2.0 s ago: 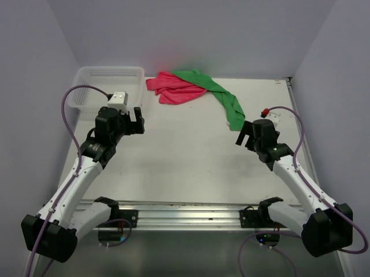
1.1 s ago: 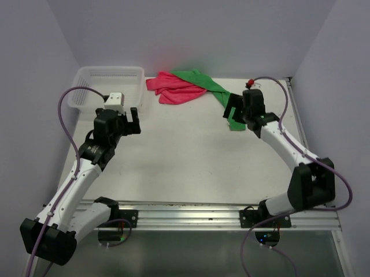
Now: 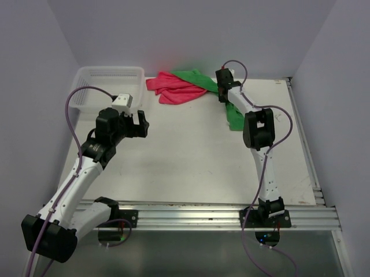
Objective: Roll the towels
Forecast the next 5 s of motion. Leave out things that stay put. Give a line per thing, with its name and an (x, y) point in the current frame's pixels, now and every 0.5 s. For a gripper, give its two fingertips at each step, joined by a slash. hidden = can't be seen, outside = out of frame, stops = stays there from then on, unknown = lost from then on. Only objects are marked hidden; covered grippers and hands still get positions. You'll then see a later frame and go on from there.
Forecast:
green towel: (215, 93) (212, 76) (233, 77) (209, 123) (195, 169) (195, 169) (195, 165) (195, 158) (197, 154) stops
robot's left gripper: (128, 121)/(148, 124) (130, 122)/(150, 124) (131, 122)/(150, 125) (124, 119)/(145, 122) (129, 122)/(149, 124) (149, 139)/(165, 143) (156, 160)/(171, 162) (160, 167)/(175, 171) (168, 174)/(180, 181) (165, 179)/(175, 186) (170, 183)/(170, 183)
robot's right gripper: (227, 101)/(229, 101) (228, 66)/(229, 67) (240, 46)/(240, 46) (217, 111)/(217, 111) (218, 150)/(230, 152) (225, 162)/(233, 163) (221, 169)/(226, 170) (223, 141)/(224, 141) (223, 132)/(229, 132) stops

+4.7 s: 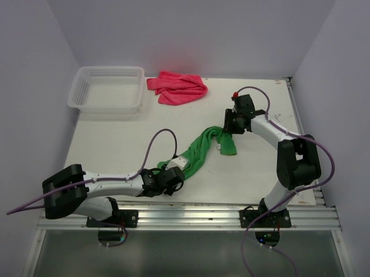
robot's left gripper: (167, 181)/(173, 185) (170, 178)/(170, 178) (168, 147)/(168, 147) (163, 152)/(163, 152) (163, 153)/(163, 153) (163, 154)/(163, 154) (163, 155)/(163, 155) stops
robot's right gripper: (223, 131)/(230, 132) (227, 136)/(235, 136) (221, 152)/(225, 151) (223, 151)/(227, 150) (219, 153)/(225, 150) (219, 149)/(224, 147) (218, 151)/(222, 150) (216, 149)/(218, 149) (217, 150)/(220, 149) stops

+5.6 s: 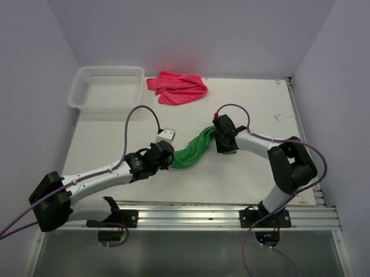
green towel: (198, 149) (198, 147) (195, 148) (193, 150) (193, 151) (193, 151) (193, 151) (196, 148) (201, 144) (206, 140) (201, 132)
robot's left gripper: (165, 158)/(165, 158) (164, 150)/(164, 150) (154, 147)/(154, 147) (158, 154)/(158, 154) (159, 157)/(159, 157) (160, 157)/(160, 157) (160, 158)/(160, 158) (160, 157)/(160, 157) (155, 139)/(155, 139) (144, 140)/(144, 140) (137, 120)/(137, 120)
robot's right gripper: (221, 150)/(221, 150) (228, 140)/(228, 140) (230, 142)/(230, 142) (222, 160)/(224, 160) (218, 167)/(222, 165) (216, 164)/(221, 162) (215, 164)/(219, 162) (218, 162)/(218, 162) (227, 137)/(227, 137) (253, 120)/(253, 120) (255, 110)/(255, 110)

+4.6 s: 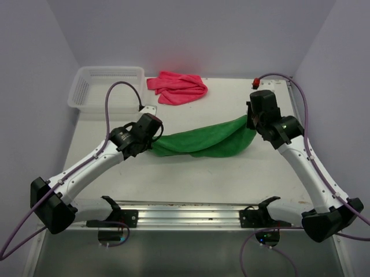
green towel: (207, 140) (200, 131) (199, 131) (197, 134) (192, 140) (189, 145) (190, 146) (191, 151) (192, 152) (192, 153) (193, 156)
robot's left gripper: (143, 140)/(143, 140) (135, 114)/(135, 114) (125, 104)/(125, 104) (117, 117)/(117, 117) (137, 128)/(137, 128) (134, 118)/(135, 118) (135, 127)/(136, 127) (136, 134)/(136, 134) (135, 138)/(135, 138) (135, 141)/(135, 141) (136, 144)/(136, 144)
robot's right gripper: (253, 118)/(253, 118) (254, 105)/(254, 105) (256, 97)/(256, 97) (264, 117)/(264, 117) (245, 125)/(245, 125) (244, 120)/(244, 120) (244, 120)/(244, 120) (249, 135)/(249, 135) (251, 133)/(251, 133) (253, 137)/(253, 137) (254, 145)/(254, 145)

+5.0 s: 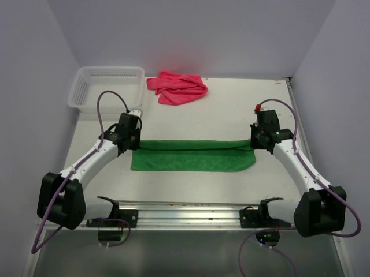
robot's left gripper: (136, 144)/(136, 144) (139, 150)/(139, 150) (138, 149)/(144, 150) (140, 147)/(146, 148) (145, 135)/(152, 136) (141, 131)/(149, 133) (140, 136)/(150, 138) stops
robot's right gripper: (254, 145)/(254, 145) (252, 151)/(252, 151) (251, 152)/(253, 152) (249, 153)/(253, 153) (242, 152)/(245, 152) (203, 152)/(206, 151) (188, 149)/(189, 148) (189, 151)/(191, 150) stops

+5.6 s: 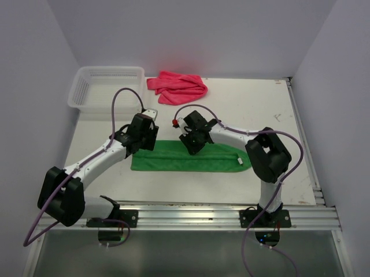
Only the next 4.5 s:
robot's right gripper: (190, 153)/(192, 151) (191, 153)/(192, 152) (191, 153)/(193, 152) (192, 153)/(194, 151) (194, 154)/(196, 152) (194, 154)/(195, 153) (194, 154)/(195, 154) (195, 158)/(195, 158) (192, 159)/(192, 159) (193, 166)/(193, 166)

